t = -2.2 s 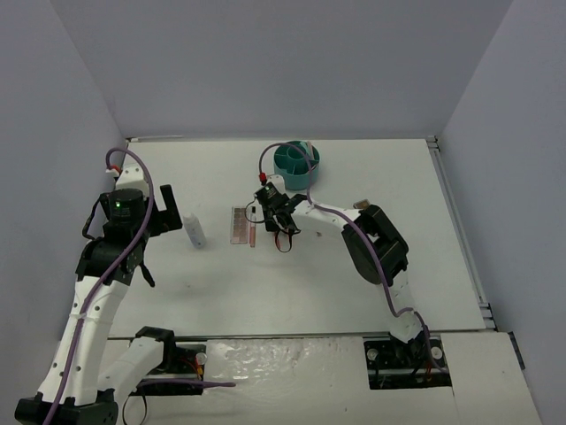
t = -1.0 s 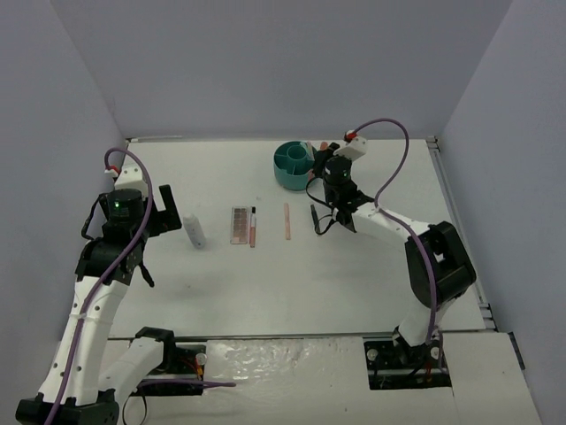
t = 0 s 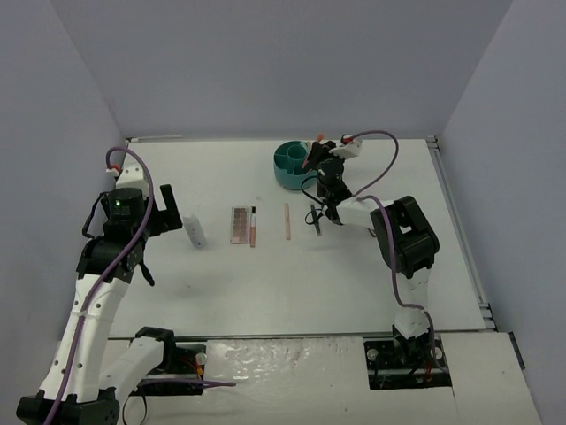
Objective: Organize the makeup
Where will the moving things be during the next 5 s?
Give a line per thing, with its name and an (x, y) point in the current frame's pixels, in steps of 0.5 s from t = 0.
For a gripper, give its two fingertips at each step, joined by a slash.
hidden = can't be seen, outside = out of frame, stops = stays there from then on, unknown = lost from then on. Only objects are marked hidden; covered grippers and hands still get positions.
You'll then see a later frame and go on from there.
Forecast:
orange-pink makeup brush: (312, 151) (310, 154) (311, 159) (311, 164) stops
pink lip gloss with pale cap: (253, 233) (253, 233) (253, 233) (253, 233) (253, 233) (253, 233) (254, 233) (256, 232) (259, 232) (264, 233) (268, 233)
robot's left gripper: (136, 219)/(173, 211) (136, 219)/(173, 211) (136, 219)/(173, 211) (141, 218)/(178, 211) (192, 210)/(227, 210) (231, 216)/(252, 219) (244, 220)/(252, 222) (246, 224)/(251, 225) (249, 223)/(255, 224) stops
robot's right gripper: (316, 143)/(318, 144) (313, 146)/(316, 147) (310, 147)/(317, 151) (315, 149)/(333, 156) (344, 157)/(378, 164) (353, 190)/(388, 194) (352, 196)/(386, 199) stops

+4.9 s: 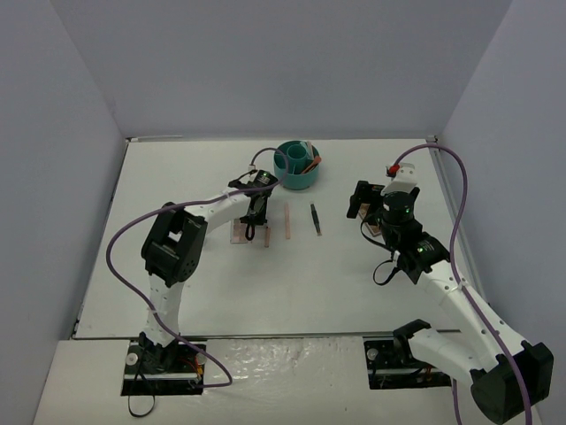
thin pink brush with black tip: (255, 226) (256, 225) (256, 225) (254, 223) (262, 216) (288, 206) (296, 203) (299, 201) (300, 200) (301, 199) (310, 183)
robot's left gripper: (252, 224)/(256, 224) (256, 223)/(259, 223) (255, 223)/(258, 222) (255, 222)/(257, 222) (267, 198)/(268, 198) (292, 203)/(294, 204) (302, 200)/(304, 200) (304, 198)/(305, 199) (305, 196)/(306, 197) (302, 194)/(309, 198) (258, 202)/(287, 211)
robot's right gripper: (352, 197)/(386, 201) (350, 198)/(385, 201) (350, 198)/(385, 201) (349, 198)/(383, 201) (331, 197)/(362, 194) (306, 192)/(328, 188) (301, 191)/(319, 190) (303, 187)/(313, 186) (304, 184)/(309, 184) (305, 184)/(307, 184) (322, 169)/(324, 169)

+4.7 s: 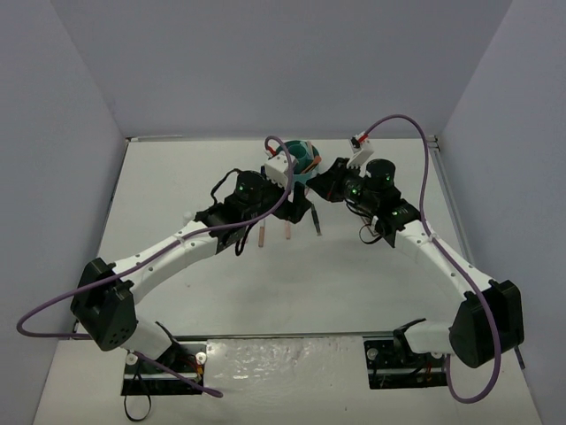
thin pink brush with black tip: (302, 198) (315, 172) (315, 160) (308, 158) (308, 162) stops
dark slim makeup tube: (316, 220) (316, 220) (316, 220) (316, 220) (316, 220) (316, 220) (316, 220) (316, 220) (316, 221) (302, 205) (291, 192)
robot's left gripper: (292, 193)/(311, 204) (244, 207)/(275, 213) (224, 220)/(256, 222) (224, 224)/(257, 226) (225, 225)/(257, 226) (226, 226)/(258, 227) (227, 229)/(259, 230) (228, 230)/(260, 230) (230, 232)/(262, 232) (249, 213)/(279, 213) (271, 192)/(296, 193)
robot's right gripper: (308, 182)/(310, 182) (324, 162)/(326, 162) (319, 146)/(321, 146) (314, 141)/(316, 141) (306, 148)/(318, 149) (317, 153)/(336, 154) (310, 206)/(330, 203) (312, 230)/(325, 227) (317, 230)/(322, 230) (304, 211)/(309, 210) (295, 211)/(299, 209)

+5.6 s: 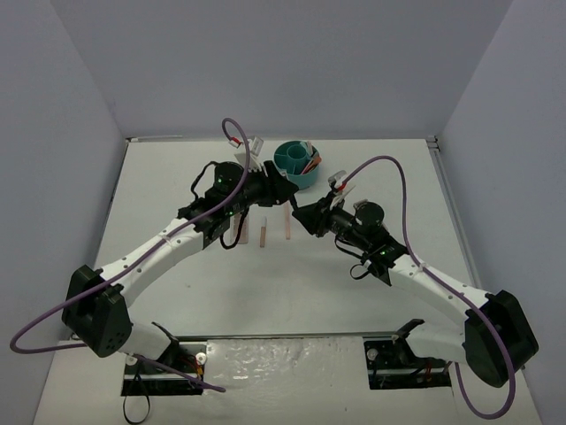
dark slim makeup tube: (289, 190) (284, 169) (279, 149) (281, 138) (283, 136) (284, 141) (287, 145) (294, 146) stops
robot's left gripper: (290, 188)/(298, 188) (295, 187)/(298, 187) (275, 146)/(279, 147) (286, 131)/(289, 132) (288, 132)/(291, 134) (286, 131)/(290, 133) (286, 133)/(292, 136) (279, 136)/(291, 141) (267, 152)/(294, 157) (251, 216)/(275, 219) (254, 225)/(271, 226)
robot's right gripper: (294, 211)/(297, 209) (290, 215)/(303, 205) (298, 218)/(323, 204) (304, 221)/(332, 209) (307, 226)/(335, 214) (306, 228)/(335, 215) (306, 228)/(334, 216) (306, 229)/(335, 217) (313, 226)/(343, 216) (317, 225)/(347, 216) (318, 226)/(348, 217)

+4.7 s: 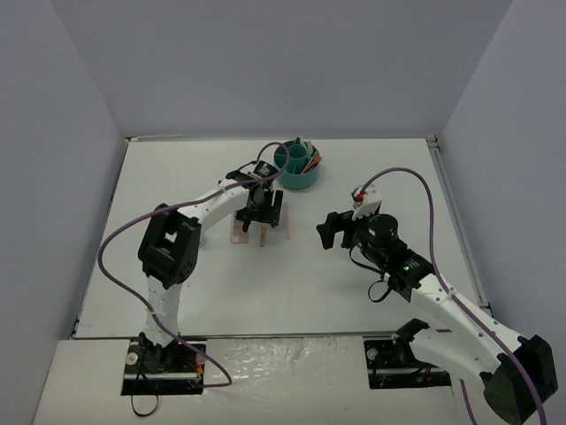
pink lip gloss with pale cap: (263, 233) (263, 233) (262, 233) (261, 232) (260, 216) (265, 165) (278, 145) (283, 148) stops
robot's left gripper: (251, 224)/(272, 226) (255, 224)/(270, 225) (256, 226)/(267, 226) (258, 227)/(264, 227) (258, 219)/(261, 219) (265, 148)/(269, 149) (285, 132)/(288, 133) (284, 126)/(287, 127) (285, 130)/(288, 131) (285, 132)/(290, 134) (276, 138)/(292, 144)

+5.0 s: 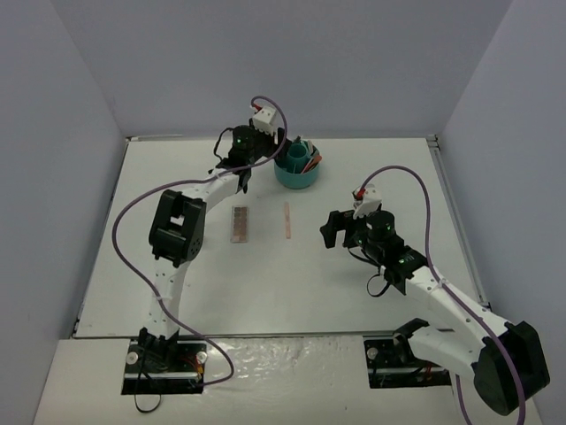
peach makeup stick: (287, 221) (287, 221) (287, 221) (289, 221) (280, 229) (268, 240) (262, 240) (258, 238) (259, 237) (258, 231) (264, 195)
robot's left gripper: (276, 138)/(292, 144) (267, 163)/(295, 166) (267, 217)/(288, 219) (276, 224)/(290, 224) (280, 226)/(284, 227) (261, 246)/(267, 247) (257, 239)/(269, 241) (256, 230)/(266, 231) (258, 229)/(264, 230) (259, 226)/(262, 226) (273, 148)/(277, 149)

